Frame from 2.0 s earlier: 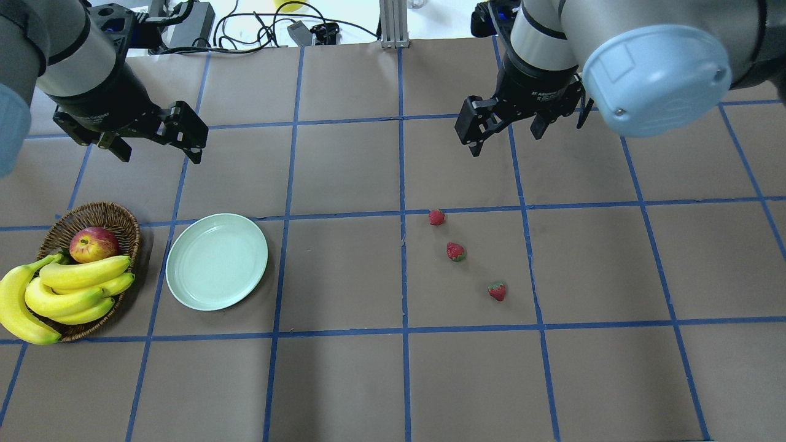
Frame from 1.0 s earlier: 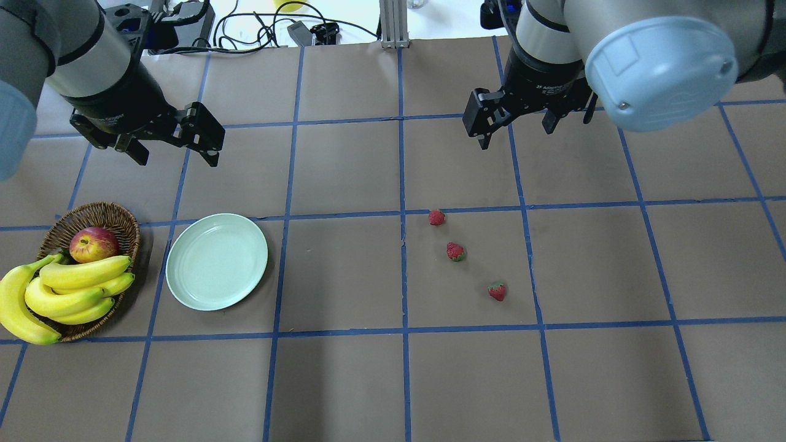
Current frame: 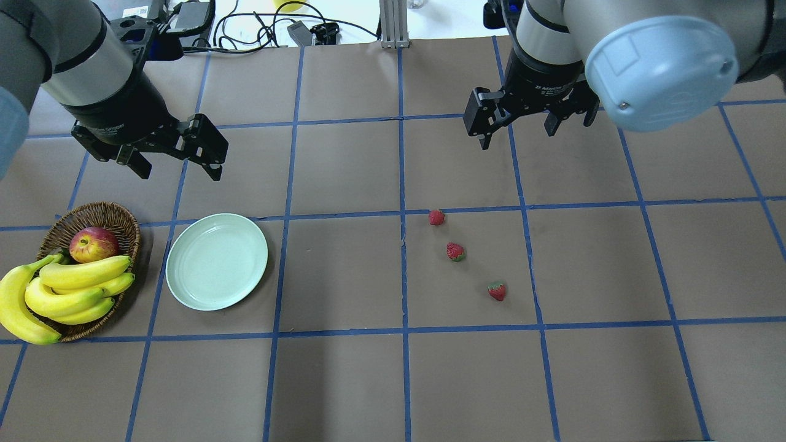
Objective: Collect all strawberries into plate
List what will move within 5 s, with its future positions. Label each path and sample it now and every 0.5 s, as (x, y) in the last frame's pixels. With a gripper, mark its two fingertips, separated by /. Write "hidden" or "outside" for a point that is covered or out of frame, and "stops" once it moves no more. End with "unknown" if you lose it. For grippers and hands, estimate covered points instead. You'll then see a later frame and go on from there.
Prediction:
small red strawberry: (436, 217) (436, 217) (436, 217) (436, 217) (436, 217) (435, 216) (420, 219) (376, 235) (370, 239) stops
robot's right gripper: (485, 143)/(546, 131) (471, 147)/(530, 137) (440, 167)/(493, 161) (424, 192)/(469, 189) (416, 210)/(456, 209) (422, 219)/(450, 218) (414, 218)/(429, 218) (366, 238)/(381, 235) (357, 241)/(391, 235) (398, 222)/(443, 216) (433, 244)/(475, 239)

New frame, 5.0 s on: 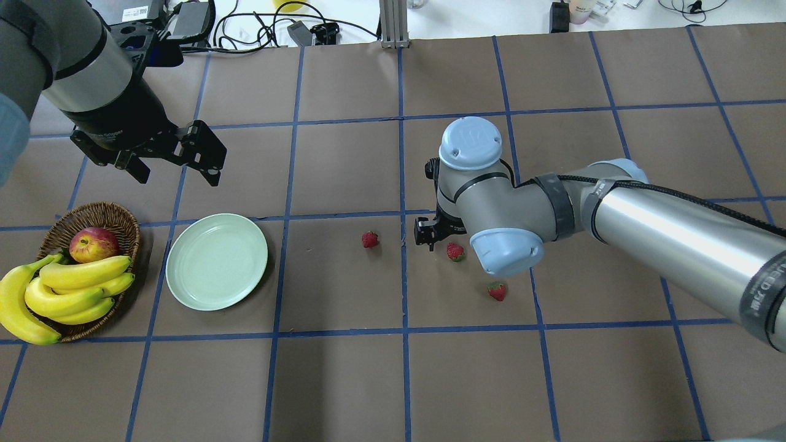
red strawberry with green leaves: (456, 252) (456, 252) (420, 247) (369, 261) (345, 259) stops
robot's right gripper: (433, 244)/(475, 239) (445, 256)/(466, 253) (412, 249)/(427, 247) (362, 264)/(377, 261) (339, 261)/(354, 257) (332, 264)/(370, 255) (385, 244)/(432, 236) (446, 258)/(493, 252) (464, 282)/(509, 277) (474, 290)/(512, 287) (485, 290)/(502, 288)

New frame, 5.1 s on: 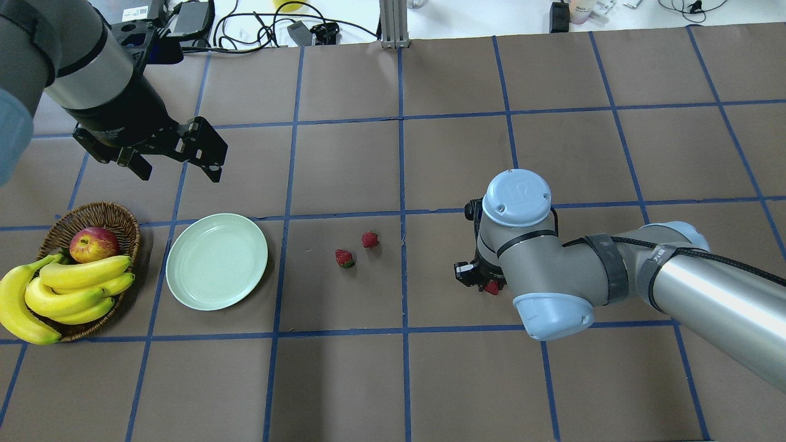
red strawberry with green leaves: (491, 286) (448, 280) (404, 275) (368, 271) stops
robot's right gripper: (480, 285)/(497, 284) (414, 267)/(431, 266) (362, 271)/(378, 268) (356, 271)/(382, 266) (382, 237)/(430, 230) (436, 164)/(494, 156) (470, 114)/(533, 105) (508, 99)/(573, 90) (514, 102)/(579, 93) stops

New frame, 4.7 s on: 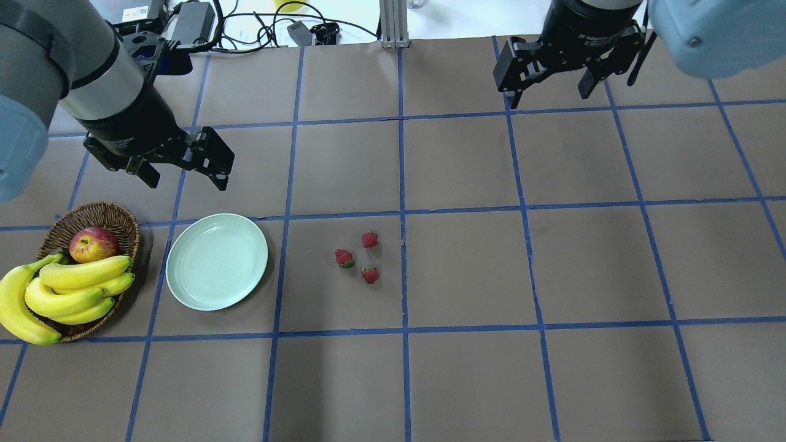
red strawberry with green leaves: (345, 259) (345, 259) (345, 259) (345, 259) (345, 259) (345, 259) (345, 259) (345, 259) (345, 259) (345, 259) (321, 248)
robot's left gripper: (160, 183)/(223, 185) (160, 182)/(223, 183) (161, 182)/(224, 183) (164, 183)/(226, 184) (166, 187)/(227, 187) (207, 199)/(262, 196) (277, 235)/(327, 226) (308, 267)/(352, 253) (323, 269)/(357, 255) (328, 269)/(358, 256) (337, 266)/(352, 260)

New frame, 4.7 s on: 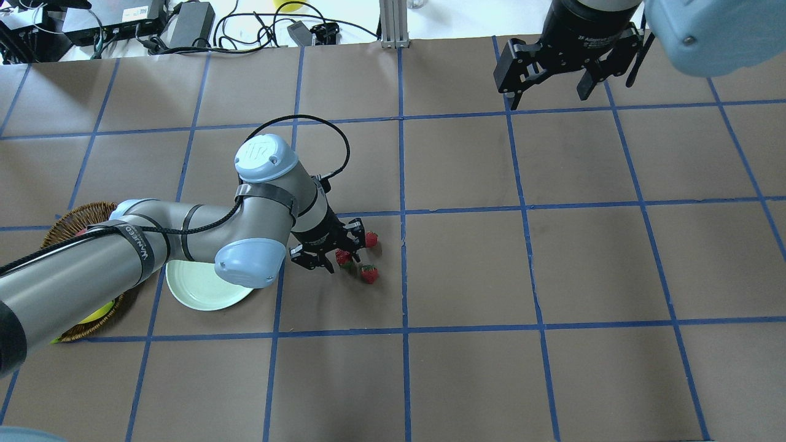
small red strawberry: (370, 239) (370, 239) (370, 239) (370, 239) (370, 239) (370, 239) (370, 239) (370, 239) (370, 239) (370, 239) (341, 234)
red strawberry with green leaves: (345, 259) (303, 241) (262, 222) (224, 210) (210, 233) (205, 244) (210, 238) (215, 232) stops
robot's left gripper: (331, 269)/(357, 257) (336, 257)/(349, 251) (289, 218)/(304, 214) (217, 221)/(233, 217) (189, 257)/(205, 253) (175, 253)/(218, 243) (235, 215)/(280, 202) (310, 221)/(351, 206) (344, 235)/(384, 224) (359, 246)/(386, 239) (364, 238)/(378, 235)

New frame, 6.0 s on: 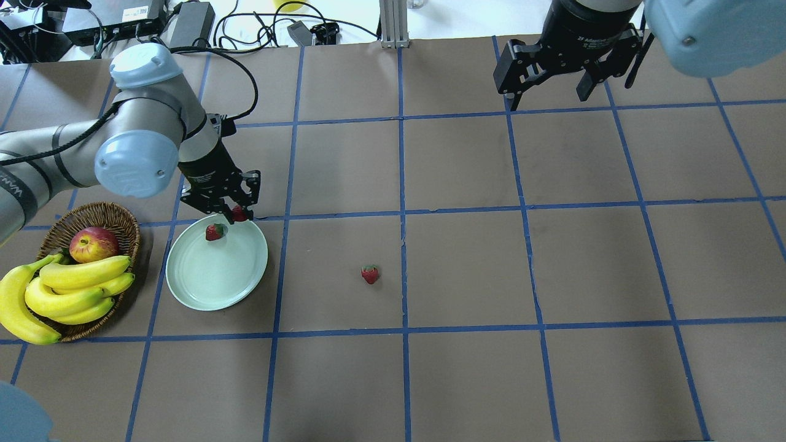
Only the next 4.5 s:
small red strawberry: (238, 214) (206, 249) (204, 292) stops
red strawberry with green leaves: (370, 274) (370, 274) (370, 274) (370, 274) (370, 274) (370, 274) (370, 274) (325, 243) (248, 229) (205, 247)
robot's left gripper: (234, 221)/(250, 218) (199, 253)/(215, 250) (179, 249)/(223, 239) (238, 231)/(282, 216) (315, 247)/(358, 230) (346, 277)/(387, 263) (364, 276)/(379, 271) (320, 245)/(334, 239) (236, 233)/(251, 227) (198, 253)/(214, 248)

